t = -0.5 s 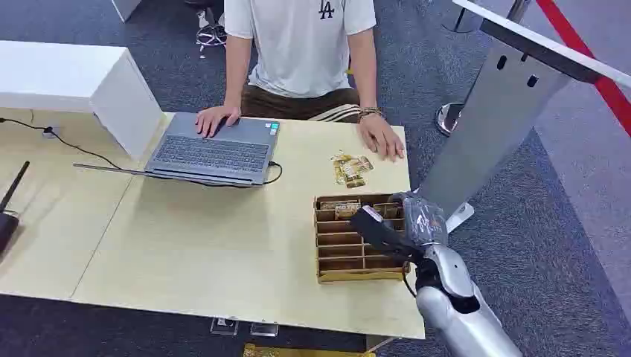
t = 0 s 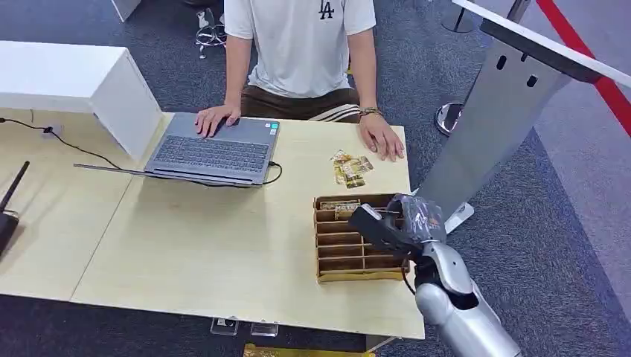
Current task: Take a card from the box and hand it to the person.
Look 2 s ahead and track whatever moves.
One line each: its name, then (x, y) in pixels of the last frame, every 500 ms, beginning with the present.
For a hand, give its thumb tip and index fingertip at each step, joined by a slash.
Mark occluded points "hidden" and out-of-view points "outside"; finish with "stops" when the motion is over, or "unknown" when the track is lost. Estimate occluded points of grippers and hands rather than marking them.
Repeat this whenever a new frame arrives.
gold printed card: (387, 210) (387, 210) (387, 210) (385, 194) (387, 169)
robot hand: (390, 218)/(389, 204) (388, 216)/(388, 205) (386, 214)/(387, 205) (391, 198)/(392, 189) (397, 176)/(398, 168)
human hand on the right: (375, 151)/(383, 159) (375, 151)/(383, 159) (375, 151)/(383, 159) (373, 141)/(378, 151) (377, 160)/(373, 183)

